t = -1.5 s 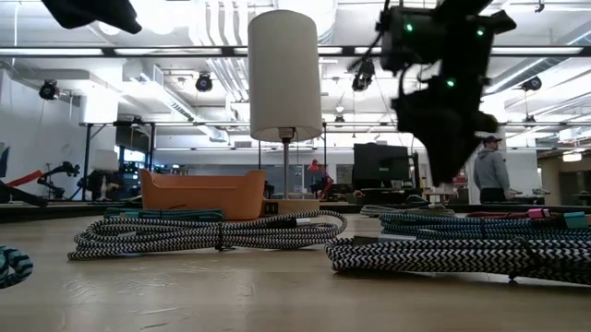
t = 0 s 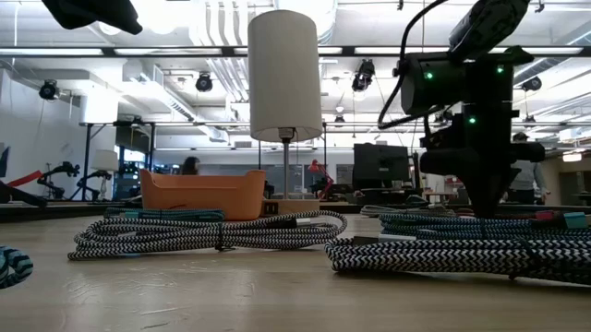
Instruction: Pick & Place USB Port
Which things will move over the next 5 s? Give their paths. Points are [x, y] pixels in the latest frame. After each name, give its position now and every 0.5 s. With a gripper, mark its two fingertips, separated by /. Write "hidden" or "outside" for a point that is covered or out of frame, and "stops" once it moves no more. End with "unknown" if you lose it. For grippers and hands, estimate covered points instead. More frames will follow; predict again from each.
red braided USB cable: [513, 217] [424, 162] [335, 108] [263, 64] [260, 63] [260, 63] [260, 65] [260, 65] [260, 69] [259, 65] [259, 64]
robot's left gripper: [139, 27]/[137, 18] [147, 26]/[146, 17] [159, 41]/[160, 35] [197, 49]/[202, 39] [237, 66]/[245, 50] [264, 81]/[276, 71] [267, 73]/[273, 68] [269, 72]/[270, 71] stops
robot's right gripper: [484, 218]/[484, 218] [374, 163]/[374, 163] [276, 52]/[276, 53] [251, 37]/[251, 38] [251, 34]/[251, 34] [251, 35]/[251, 35] [251, 36]/[251, 36] [251, 38]/[251, 38] [252, 43]/[252, 44] [250, 34]/[250, 34] [251, 35]/[251, 35]

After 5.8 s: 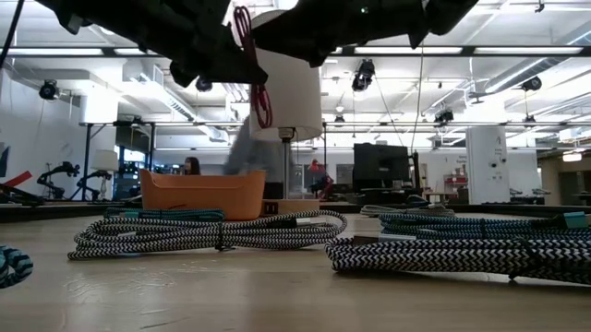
red braided USB cable: [255, 68] [173, 70] [11, 2] hidden hidden hidden hidden hidden hidden hidden hidden
robot's left gripper: [263, 78]/[264, 77] [183, 86]/[183, 84] outside outside outside outside outside outside [149, 32]/[142, 16] [201, 167]/[188, 158] [188, 196]/[178, 195]
robot's right gripper: [254, 34]/[256, 43] [265, 35]/[264, 45] [267, 43]/[267, 52] [268, 48]/[267, 58] [272, 58]/[270, 69] [275, 60]/[273, 72] [287, 65]/[282, 80] [313, 73]/[303, 92] [317, 75]/[306, 94] stops

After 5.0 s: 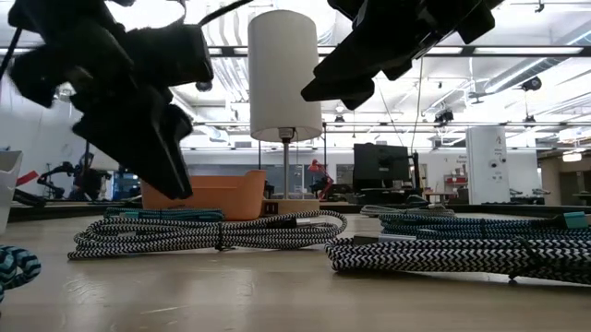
teal braided USB cable: [164, 217] [164, 217] [164, 217] [163, 219] [163, 219] [163, 219] [162, 218] [162, 218] [179, 201] [190, 189] [196, 181]
robot's left gripper: [188, 196]/[178, 195] [149, 198]/[145, 206] [144, 201]/[141, 211] [131, 212]/[128, 221] [137, 215]/[137, 215] [121, 201]/[118, 206] [119, 204]/[108, 220] [111, 218]/[109, 221] [126, 209]/[126, 209] [148, 165]/[148, 165] [166, 155]/[166, 156]

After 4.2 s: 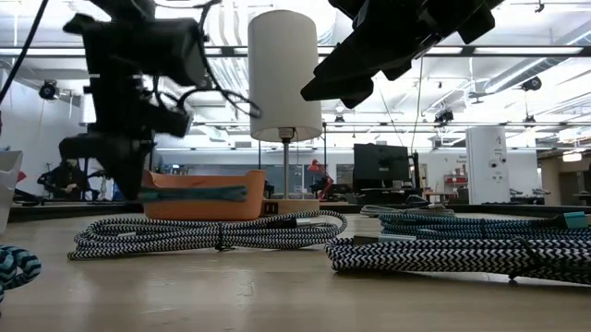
teal braided USB cable: [187, 194] [192, 186] [198, 178] hidden hidden hidden hidden hidden hidden hidden hidden
robot's left gripper: [134, 196]/[133, 196] [154, 150]/[154, 150] [170, 168]/[170, 168] [163, 184]/[163, 184] [174, 195]/[174, 196] [175, 193]/[174, 194] [179, 186]/[176, 193] [214, 157]/[213, 163] [222, 150]/[220, 155] [217, 151]/[215, 156] [217, 151]/[215, 156]
robot's right gripper: [318, 76]/[306, 94] [318, 76]/[306, 94] [318, 76]/[306, 94] [319, 77]/[306, 94] [319, 77]/[306, 94] [319, 77]/[306, 94] [319, 77]/[306, 94] [346, 123]/[338, 137] [425, 188]/[422, 196] [437, 211]/[439, 217] [429, 222]/[429, 227]

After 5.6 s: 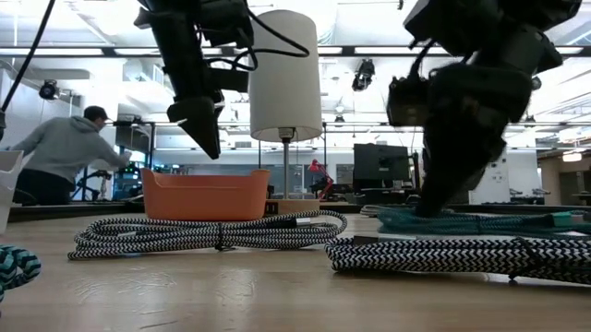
teal braided USB cable: [482, 223] [352, 136] [322, 107] [292, 78] [272, 53] [274, 57] [274, 59] [272, 68] [236, 92] [211, 119] [211, 143]
robot's left gripper: [217, 151]/[215, 156] [214, 110]/[213, 112] [202, 84]/[203, 83] [244, 93]/[247, 89] [244, 51]/[244, 42] [279, 53]/[281, 45] [281, 60]/[281, 59] [280, 69]/[280, 68] [253, 101]/[254, 100] [214, 119]/[214, 119] [210, 153]/[211, 153]
robot's right gripper: [419, 217]/[419, 217] [317, 118]/[317, 118] [280, 67]/[280, 67] [258, 28]/[258, 28] [258, 24]/[258, 24] [259, 27]/[259, 27] [259, 29]/[259, 29] [258, 35]/[261, 41] [284, 55]/[287, 65] [286, 71]/[289, 81] [285, 71]/[288, 82]

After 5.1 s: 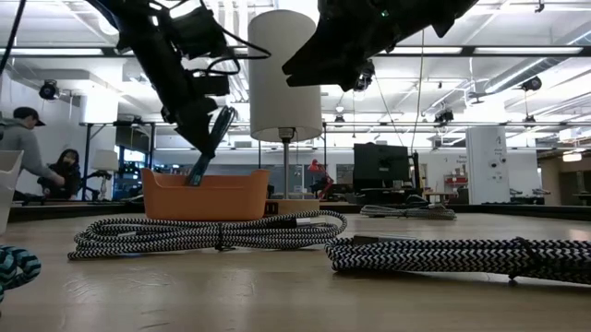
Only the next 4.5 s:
teal braided USB cable: [211, 148] [194, 158] hidden hidden hidden hidden hidden hidden hidden hidden
teal braided USB cable: [14, 268] [14, 268] [14, 268] [14, 268] [14, 268] [14, 268] [14, 268] [14, 268] [13, 271] [13, 284]
orange plastic bin: [205, 196] [205, 196] [192, 196] stops
robot's left gripper: [211, 155]/[212, 155] [191, 167]/[192, 168] [190, 188]/[190, 191] [211, 151]/[213, 153] [224, 126]/[225, 125] [233, 127]/[233, 124] [224, 125]/[223, 121] [183, 62]/[163, 34] [69, 130]/outside outside
robot's right gripper: [285, 71]/[288, 82] [285, 71]/[288, 82] [285, 72]/[288, 83] [287, 77]/[291, 88] [293, 82]/[295, 93] [311, 99]/[310, 111] [325, 121]/[323, 131] stops

